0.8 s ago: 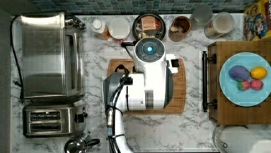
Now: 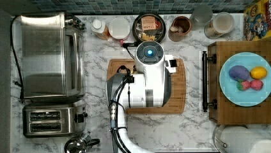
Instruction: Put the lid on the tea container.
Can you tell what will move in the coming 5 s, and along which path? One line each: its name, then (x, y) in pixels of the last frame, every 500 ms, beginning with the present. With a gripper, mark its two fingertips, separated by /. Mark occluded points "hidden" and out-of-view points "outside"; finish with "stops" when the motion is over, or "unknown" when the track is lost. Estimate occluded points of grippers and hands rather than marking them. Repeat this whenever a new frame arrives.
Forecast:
round wooden lid: hidden hidden hidden hidden (146, 40) (147, 34) (148, 32) (150, 30) (150, 30) (151, 28) (151, 27)
gripper: (154, 81)/(146, 75) (153, 76)/(145, 70) (153, 73)/(145, 68) (153, 59)/(144, 53) (154, 35)/(145, 29) (155, 27)/(146, 22) (157, 28)/(149, 23) (156, 30)/(148, 25) (154, 30)/(146, 24) (158, 26)/(150, 21) (155, 26)/(148, 21)

